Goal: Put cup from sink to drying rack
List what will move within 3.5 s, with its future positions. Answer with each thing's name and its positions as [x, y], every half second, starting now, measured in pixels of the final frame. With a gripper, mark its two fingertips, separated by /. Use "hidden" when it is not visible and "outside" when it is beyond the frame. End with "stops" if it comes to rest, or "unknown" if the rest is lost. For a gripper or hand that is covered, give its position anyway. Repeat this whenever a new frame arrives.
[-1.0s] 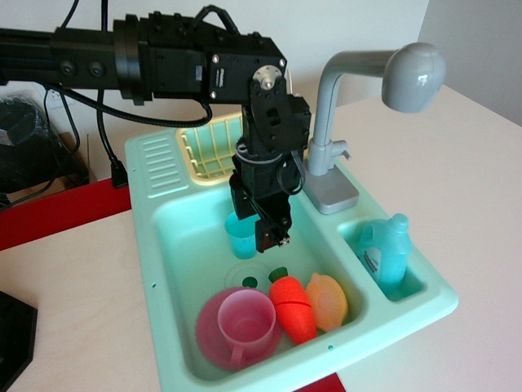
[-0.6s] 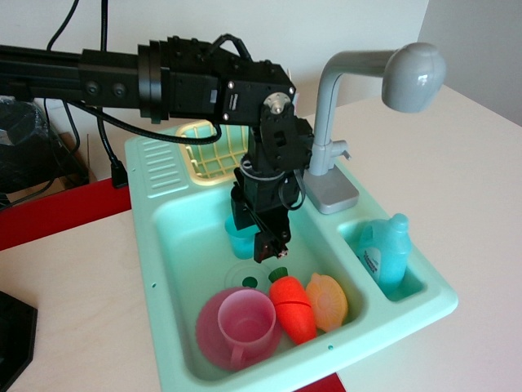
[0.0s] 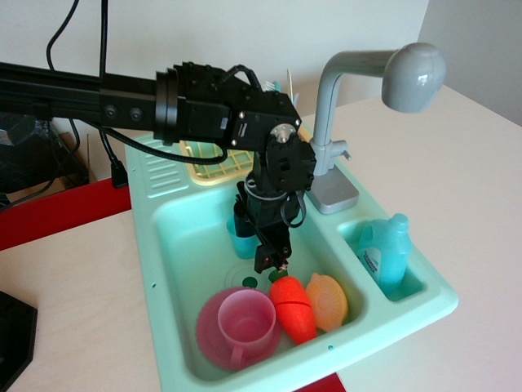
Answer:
blue plastic cup: [244, 235] [242, 239] [237, 210] [236, 147] [234, 130] [235, 135] [239, 147] [238, 151]
black robot gripper: [258, 271]/[241, 236] [246, 267]/[238, 243] [241, 232]/[232, 209] [241, 166]/[231, 142] [238, 148]/[230, 127] [238, 152]/[231, 133] [242, 163]/[235, 143] [241, 158]/[232, 145]

